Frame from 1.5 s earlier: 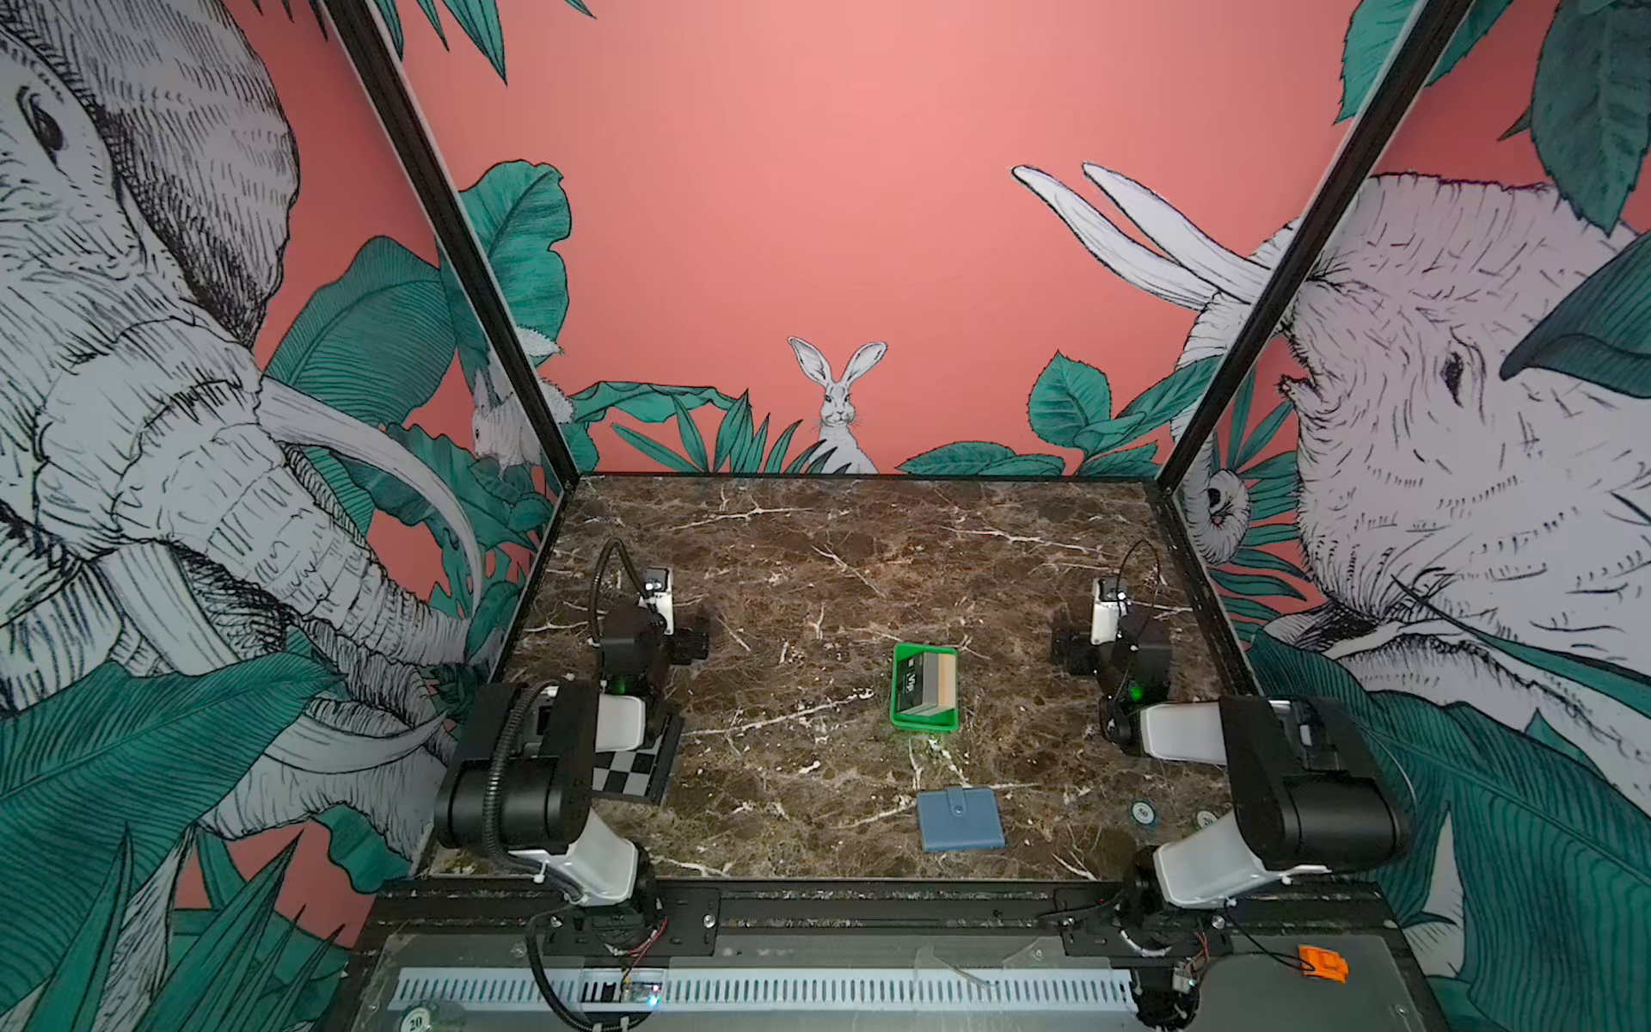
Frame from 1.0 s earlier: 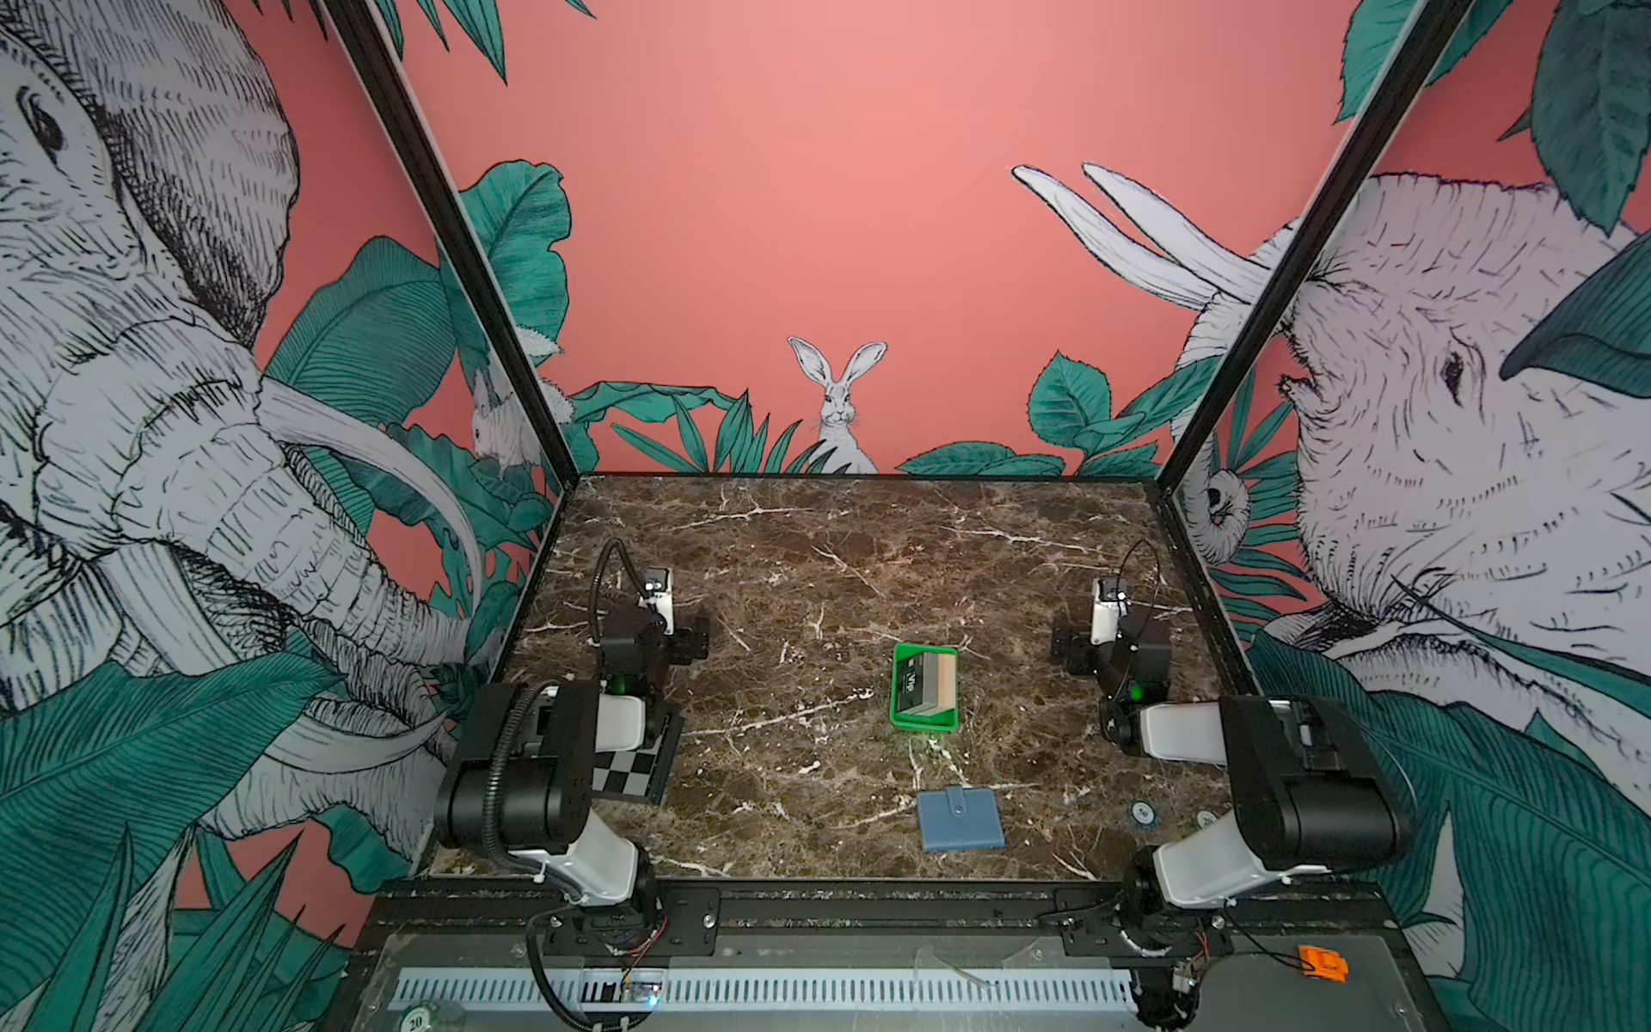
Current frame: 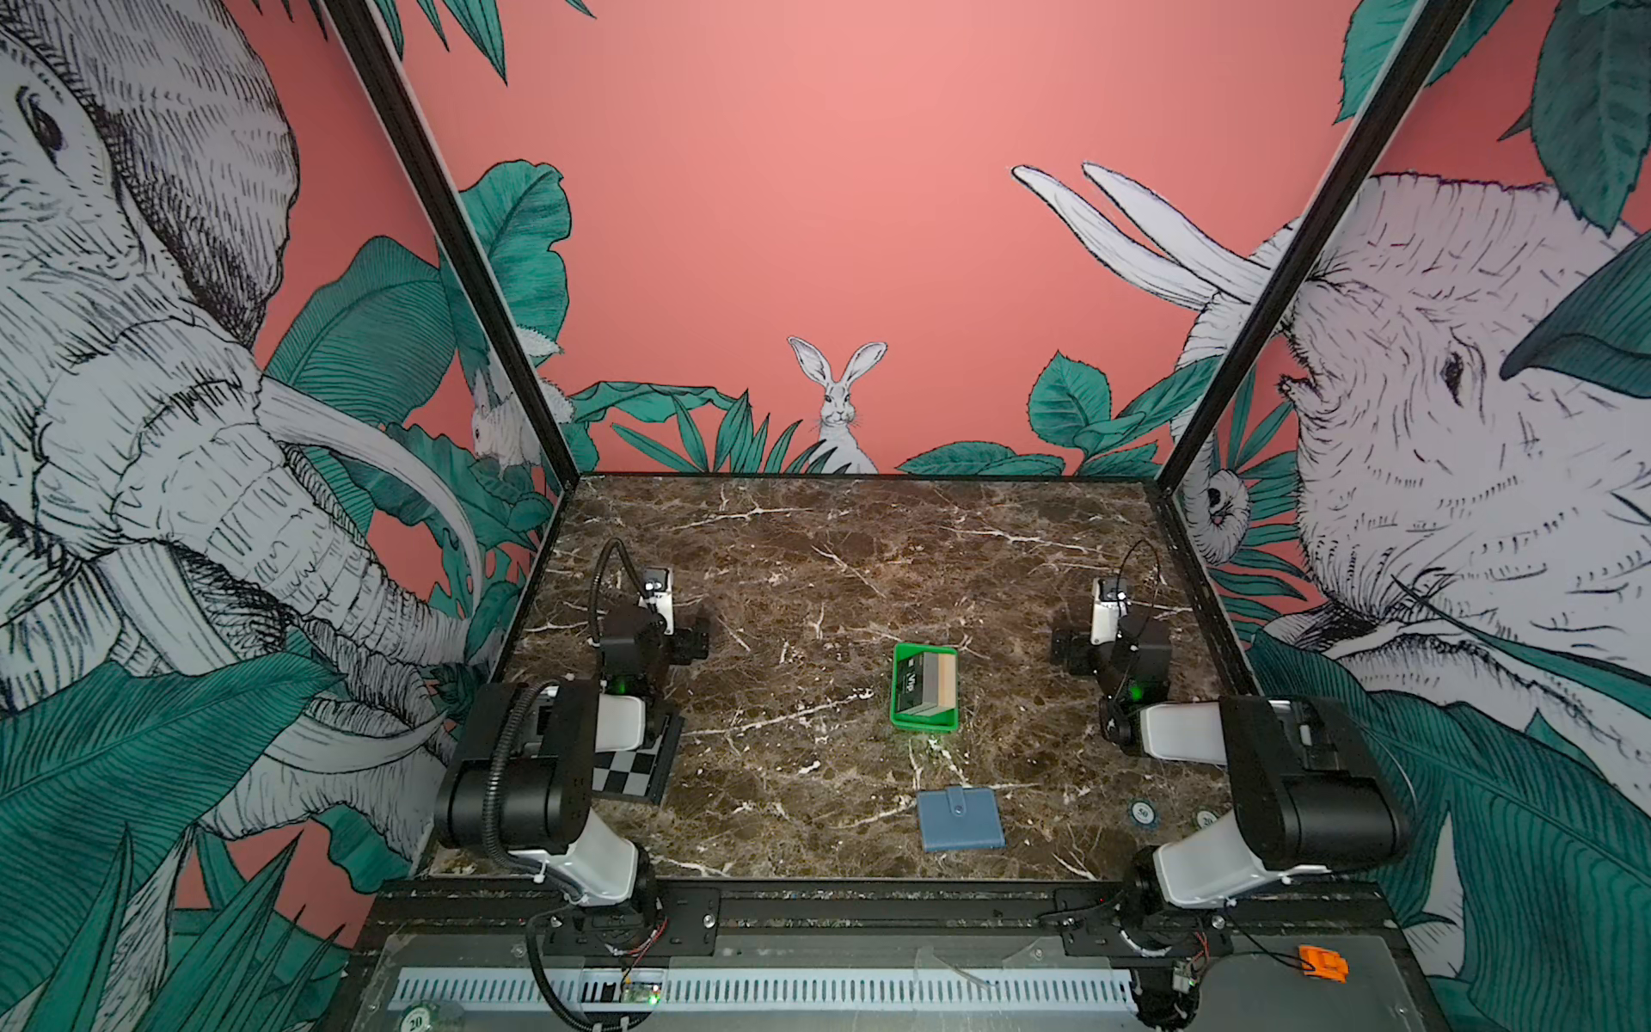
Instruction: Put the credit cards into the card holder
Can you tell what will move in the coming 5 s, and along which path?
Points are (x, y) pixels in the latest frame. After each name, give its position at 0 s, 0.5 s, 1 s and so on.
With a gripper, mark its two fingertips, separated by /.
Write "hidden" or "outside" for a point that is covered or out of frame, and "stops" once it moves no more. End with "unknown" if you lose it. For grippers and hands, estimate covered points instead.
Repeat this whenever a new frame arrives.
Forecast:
left gripper: (707, 653)/(709, 619) (705, 646)/(707, 612) (703, 640)/(705, 604) (733, 650)/(740, 613) (786, 670)/(799, 632) (818, 685)/(834, 648) (836, 696)/(852, 660) (854, 707)/(869, 673) (850, 698)/(868, 660) stops
right gripper: (1053, 663)/(1053, 630) (1060, 658)/(1060, 625) (1068, 652)/(1068, 621) (1054, 669)/(1054, 634) (1025, 700)/(1025, 658) (1007, 734)/(1003, 692) (996, 769)/(985, 732) (985, 805)/(967, 771) (982, 840)/(958, 812) (957, 852)/(933, 830) (947, 850)/(924, 828)

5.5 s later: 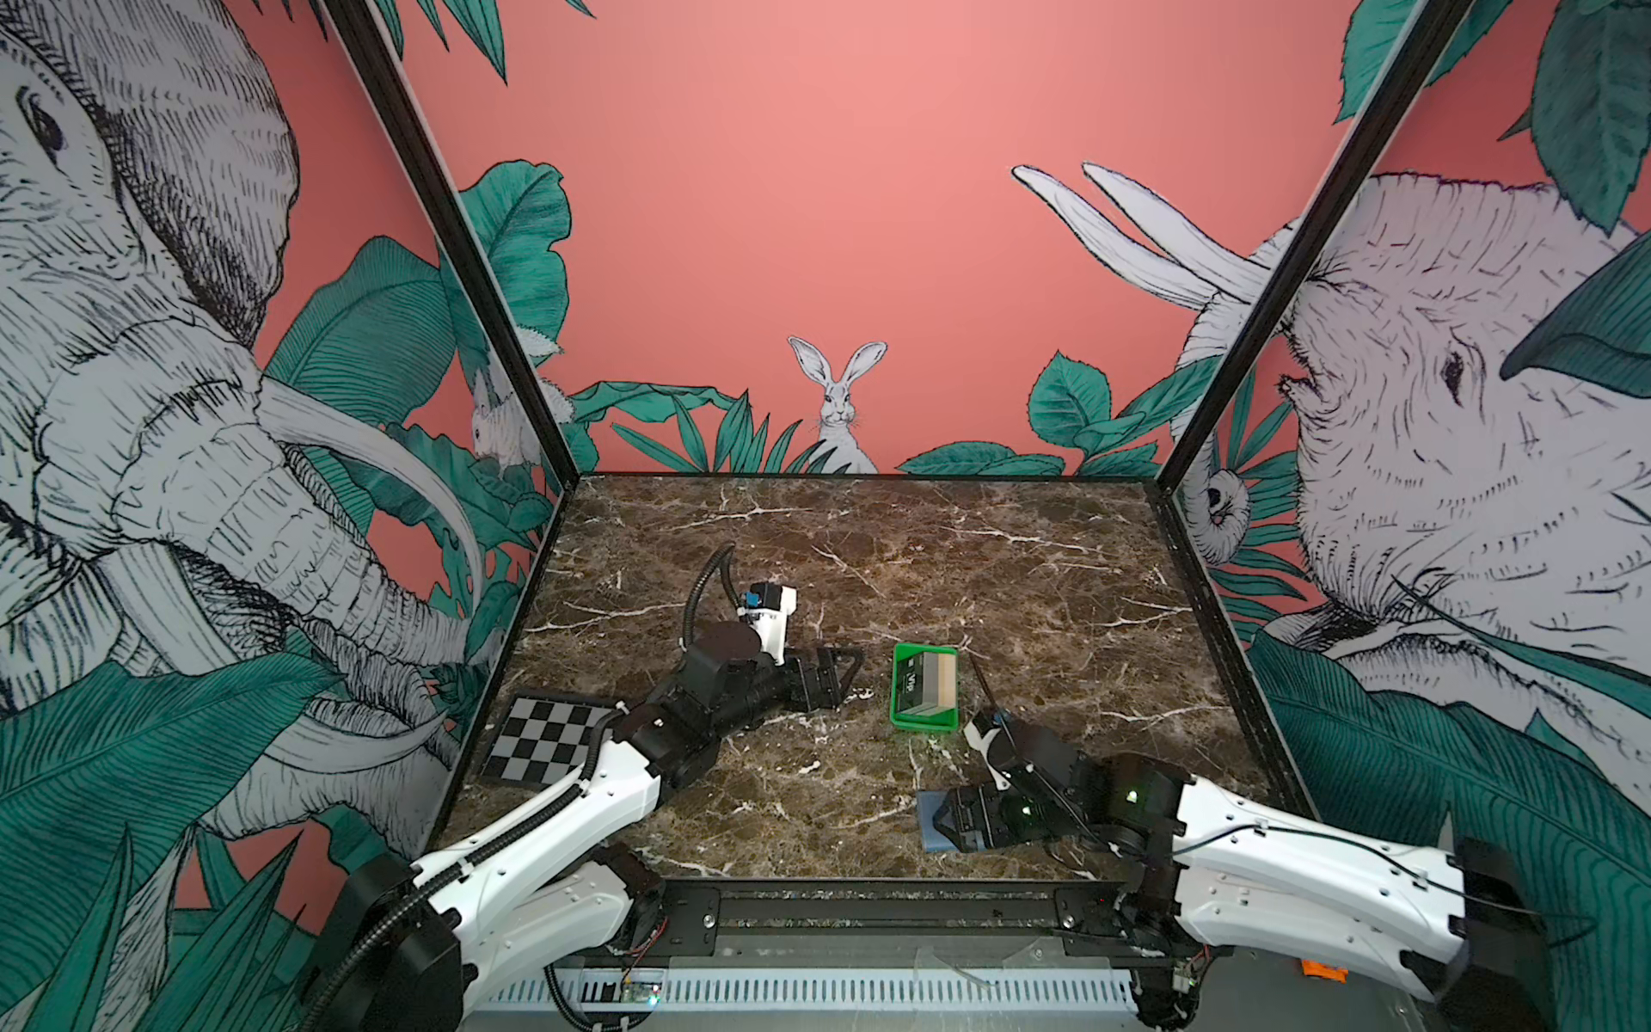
blue card holder: (960, 818) (958, 818) (934, 802) (872, 756) stops
left gripper: (846, 697)/(864, 655) (848, 698)/(866, 657) (846, 702)/(864, 658) (823, 715)/(841, 666) (815, 730)/(833, 681) (831, 742)/(847, 702) (867, 704)/(877, 673) (918, 702)/(921, 668) (931, 699)/(931, 666) (939, 697)/(936, 666) (867, 725)/(880, 694)
right gripper: (957, 849)/(934, 823) (963, 869)/(939, 847) (939, 862)/(913, 844) (862, 833)/(841, 815) (880, 818)/(857, 789) (905, 799)/(889, 764) (942, 771)/(929, 738) (962, 782)/(949, 746) (967, 787)/(954, 751) (957, 792)/(939, 756) (929, 820)/(908, 789)

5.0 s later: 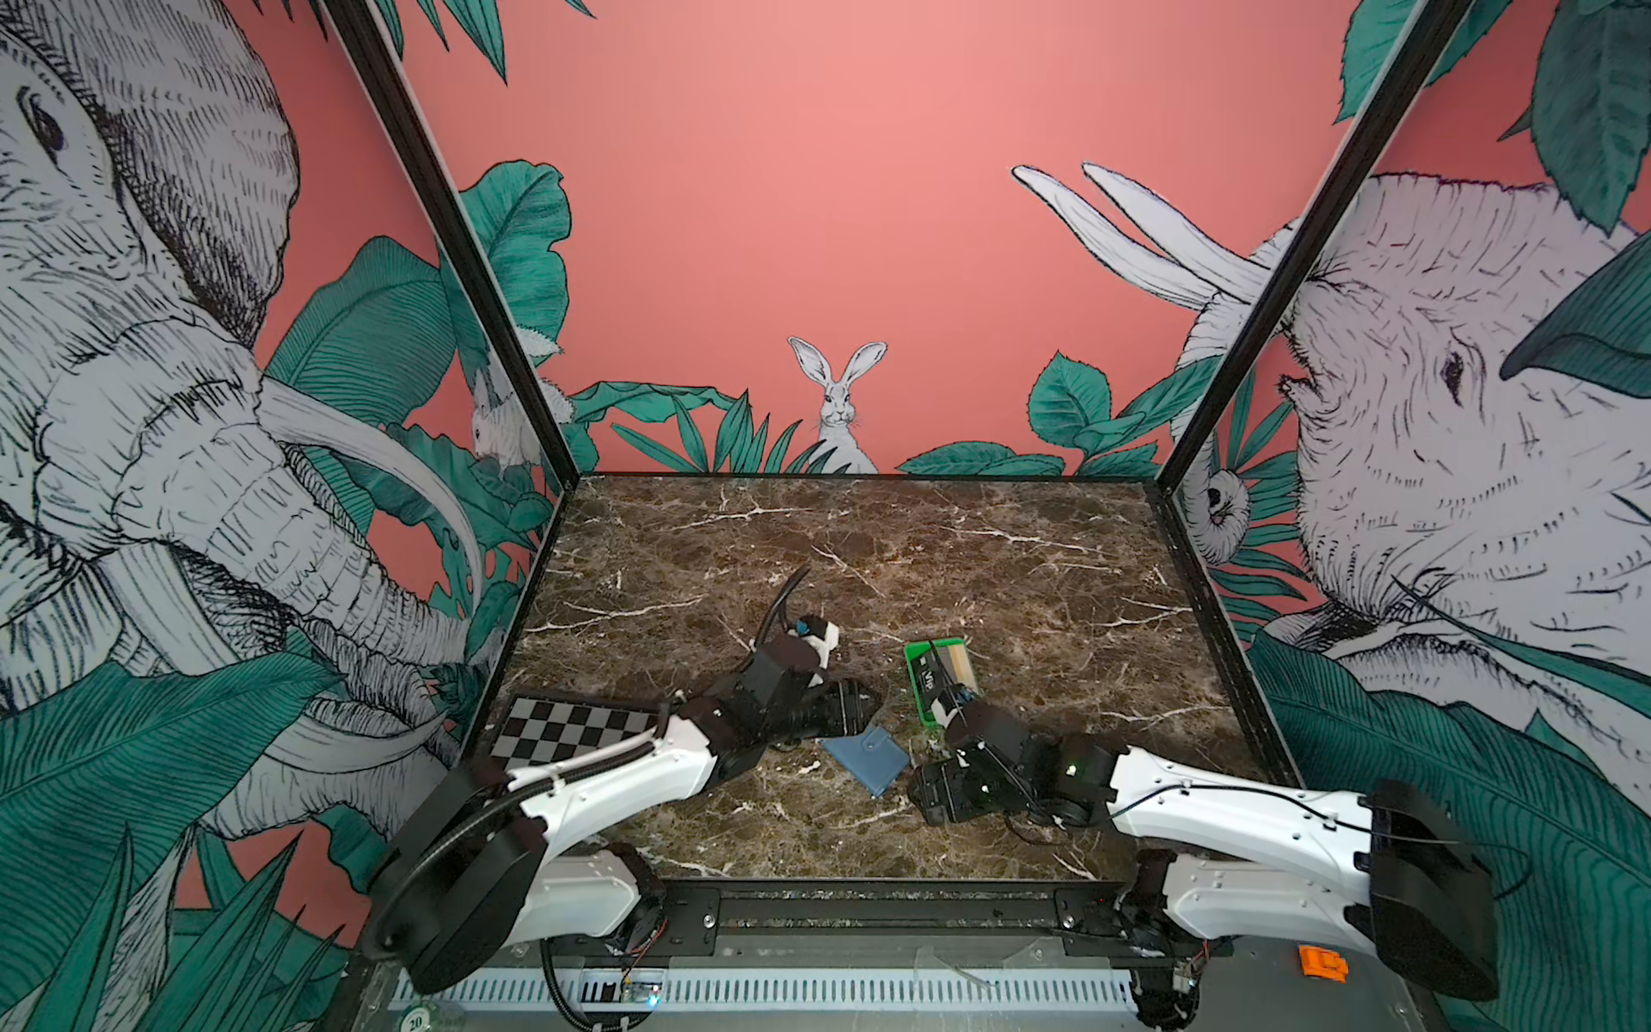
left gripper: (867, 725)/(880, 694) (837, 757)/(852, 721) (833, 761)/(849, 725) (828, 766)/(843, 728) (831, 774)/(846, 746) (836, 777)/(851, 748) (841, 772)/(857, 745) (846, 768)/(863, 741) stops
right gripper: (929, 820)/(908, 789) (899, 827)/(878, 801) (864, 810)/(843, 787) (867, 784)/(849, 756) (885, 769)/(869, 740) (890, 769)/(877, 738) (891, 770)/(880, 738) (892, 771)/(884, 738) stops

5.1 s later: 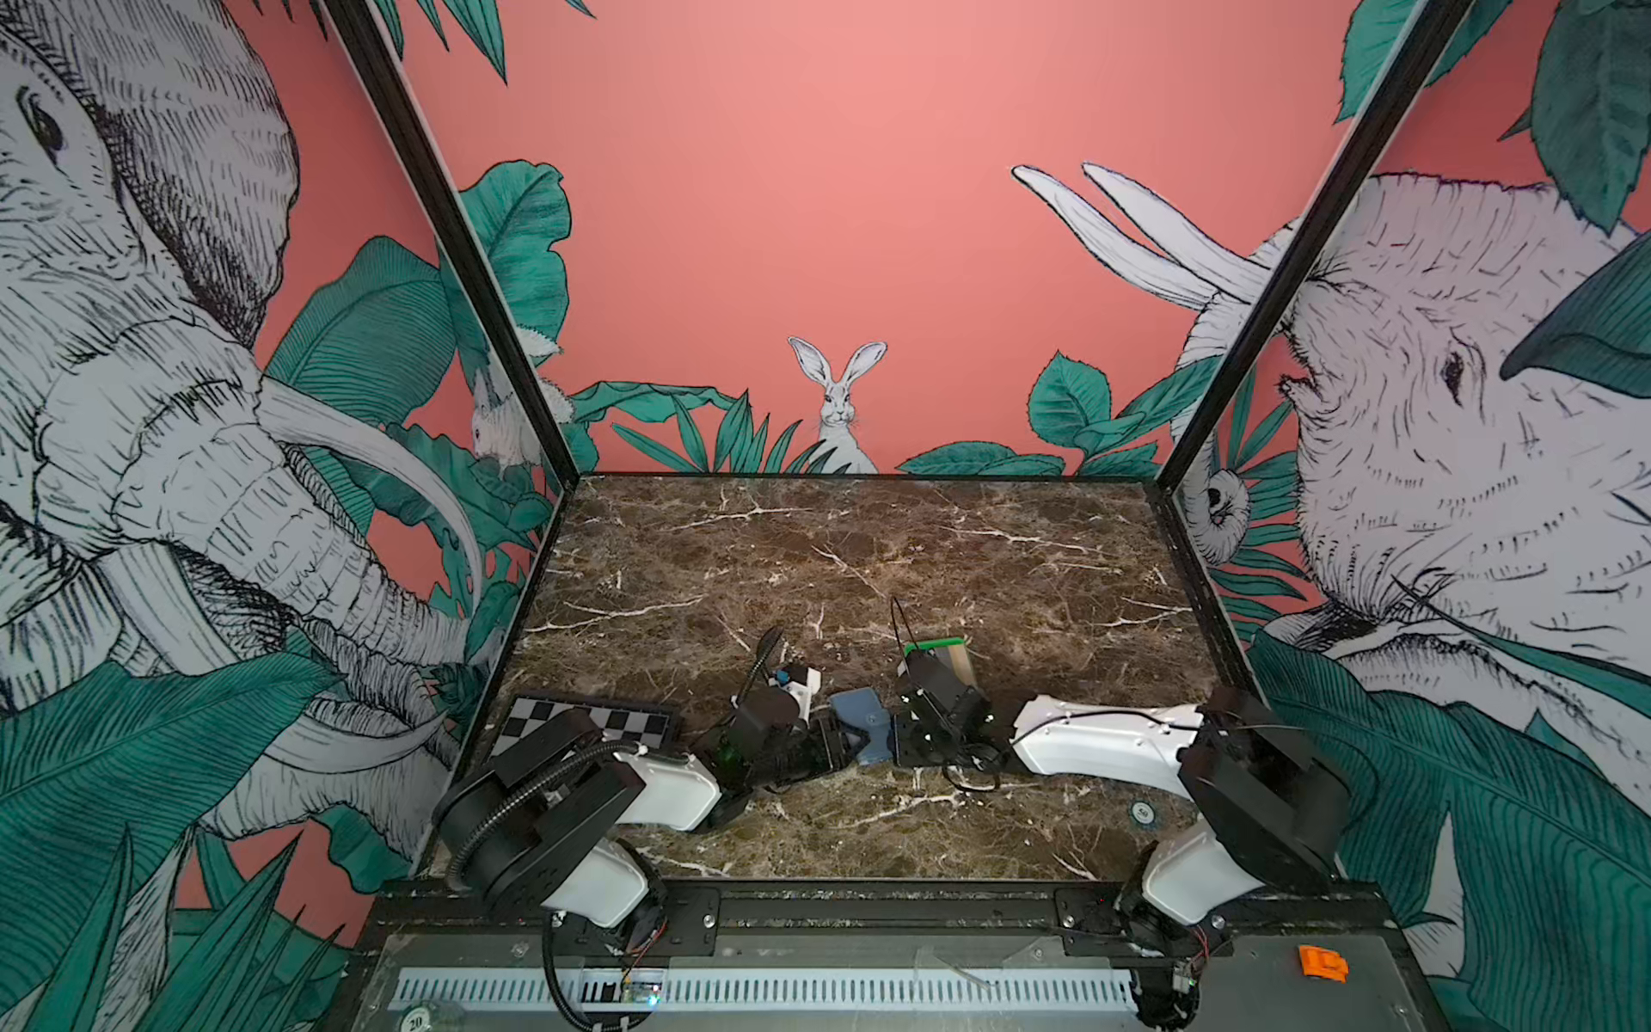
left gripper: (851, 761)/(867, 735) (840, 769)/(857, 743) (829, 777)/(848, 751) stops
right gripper: (898, 764)/(893, 730) (897, 757)/(891, 723) (896, 750)/(889, 716) (895, 743)/(887, 709) (880, 746)/(870, 718) (866, 749)/(854, 725) stops

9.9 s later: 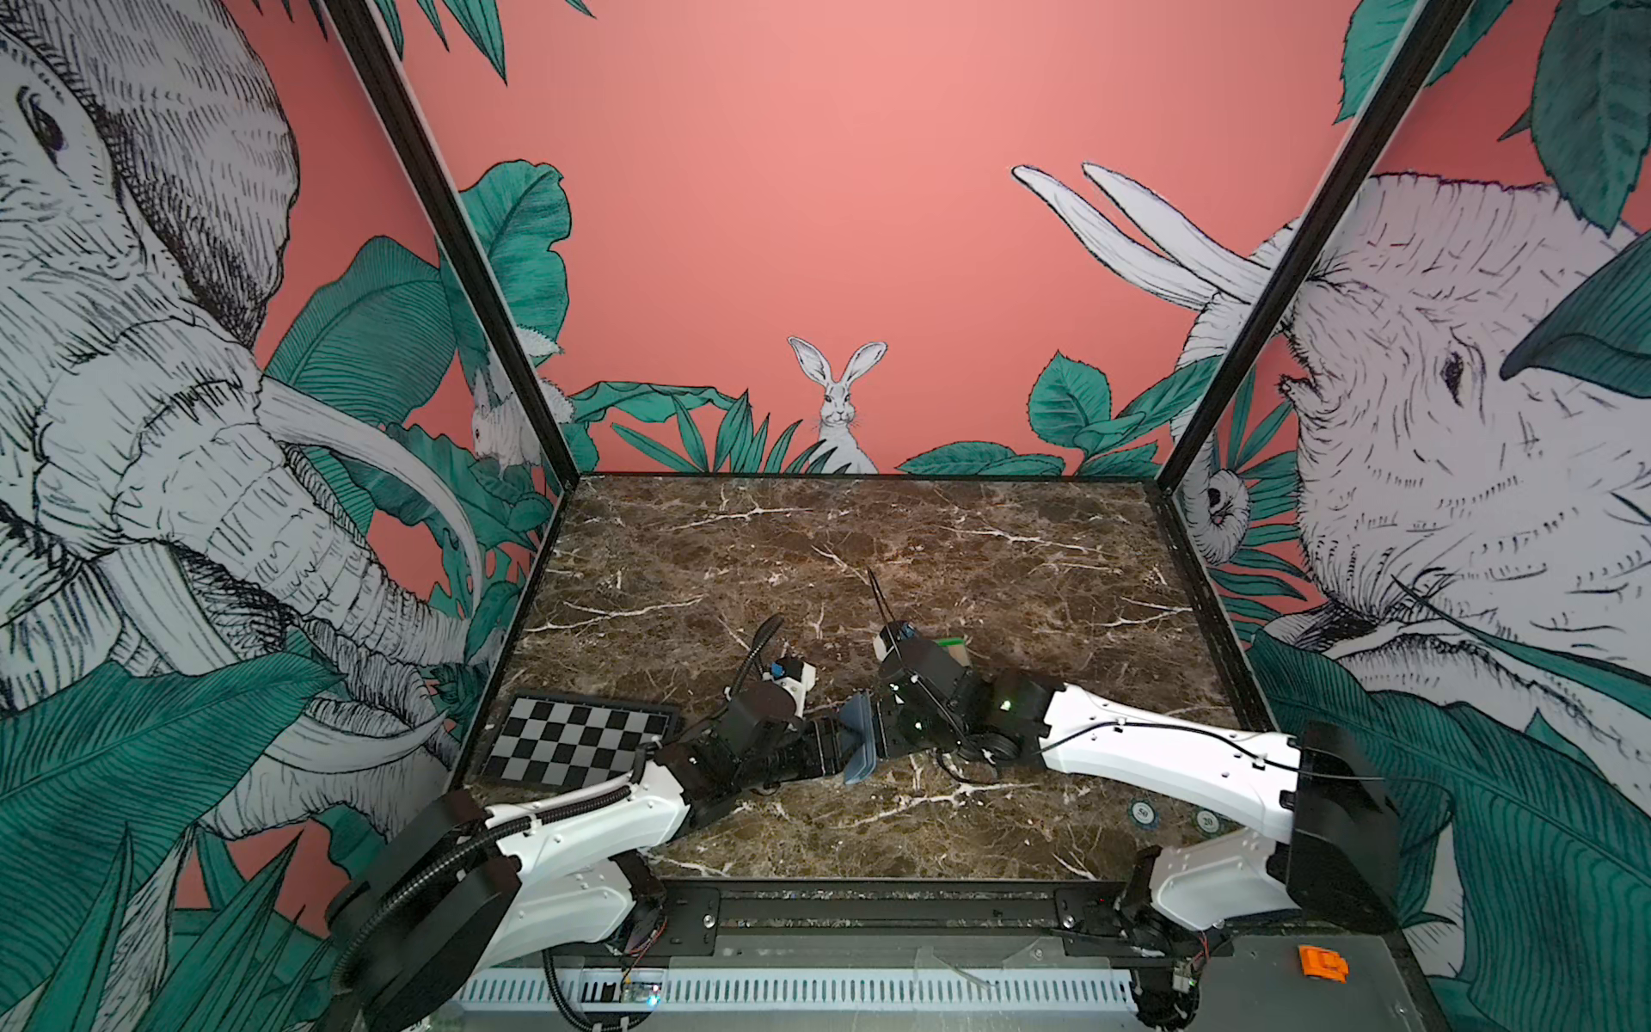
left gripper: (841, 769)/(862, 738) (838, 768)/(858, 737) (836, 767)/(855, 736) (833, 766)/(851, 735) (826, 771)/(843, 740) stops
right gripper: (885, 756)/(875, 712) (888, 759)/(878, 716) (892, 761)/(881, 719) (895, 764)/(885, 722) (892, 772)/(874, 733) (888, 780)/(864, 744) (862, 774)/(838, 743) stops

